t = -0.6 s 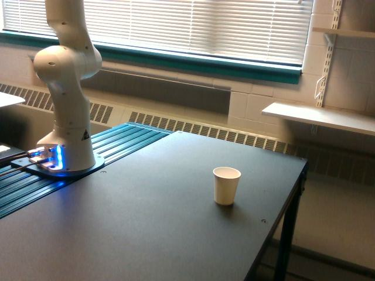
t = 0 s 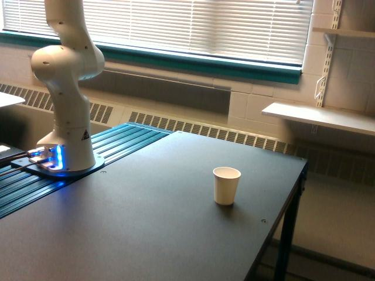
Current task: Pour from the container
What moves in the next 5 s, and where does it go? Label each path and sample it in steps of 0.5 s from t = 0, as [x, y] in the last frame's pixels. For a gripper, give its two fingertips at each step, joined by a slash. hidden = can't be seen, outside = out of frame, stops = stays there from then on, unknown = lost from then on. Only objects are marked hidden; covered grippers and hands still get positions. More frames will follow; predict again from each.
clear plastic container: hidden hidden hidden [229, 92] [209, 124] [199, 138] [198, 141] stops
red wrapped candy: hidden hidden hidden [218, 105] [196, 133] [186, 144] [185, 146] [190, 146] [194, 148] [198, 149] [205, 164]
red wrapped candy: hidden hidden hidden [214, 99] [195, 127] [185, 138] [184, 140] [187, 141] [188, 144] [192, 146] [206, 153]
red wrapped candy: hidden hidden hidden [224, 103] [202, 133] [191, 145] [190, 148] [198, 149] [206, 150] hidden hidden
red wrapped candy: hidden hidden hidden [219, 98] [199, 127] [190, 138] [188, 141] [190, 140] [188, 140] [187, 142] [190, 146]
gripper: outside [280, 7]/[280, 8] [242, 65]/[243, 66] [232, 95]/[232, 95] [209, 129]/[210, 128] [200, 139]/[201, 139] [197, 143]/[198, 142] [202, 141]/[203, 140] [199, 141]/[200, 140] [201, 142]/[202, 140] [197, 143]/[198, 142]

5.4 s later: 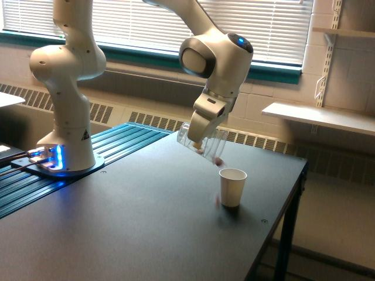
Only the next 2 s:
clear plastic container: [203, 142] [201, 143] [202, 143] [202, 142] [190, 148]
red wrapped candy: [217, 202] [204, 224] stops
red wrapped candy: [219, 162] [265, 214] hidden hidden hidden
gripper: [201, 142]/[202, 141] [200, 144]/[201, 143] [201, 143]/[202, 142] [201, 143]/[202, 142] [191, 143]/[192, 143]

